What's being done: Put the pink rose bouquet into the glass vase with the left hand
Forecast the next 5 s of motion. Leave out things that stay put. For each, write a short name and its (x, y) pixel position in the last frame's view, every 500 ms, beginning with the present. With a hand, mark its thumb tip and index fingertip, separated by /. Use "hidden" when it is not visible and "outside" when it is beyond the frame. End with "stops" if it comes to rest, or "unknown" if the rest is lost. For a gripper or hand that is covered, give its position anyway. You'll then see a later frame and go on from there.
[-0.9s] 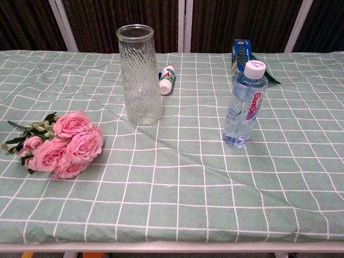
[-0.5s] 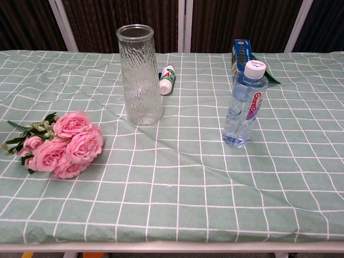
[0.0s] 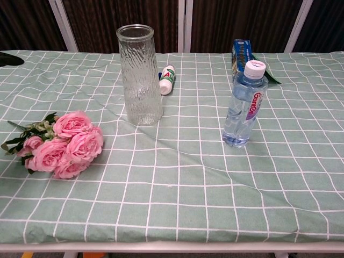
pink rose bouquet: (57, 145) (57, 145) (57, 145) (59, 145) (55, 148) (41, 148) (23, 97) (8, 49) hidden hidden hidden
left robot hand: (0, 129)/(24, 62) (35, 159)/(79, 90) (46, 169)/(95, 108) (53, 173)/(102, 116) (58, 174)/(103, 127) (59, 163)/(87, 112) outside outside outside outside outside

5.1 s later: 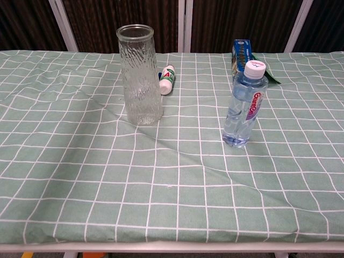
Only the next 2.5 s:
pink rose bouquet: hidden (130, 13) (131, 16) (135, 20) (143, 23) (143, 23)

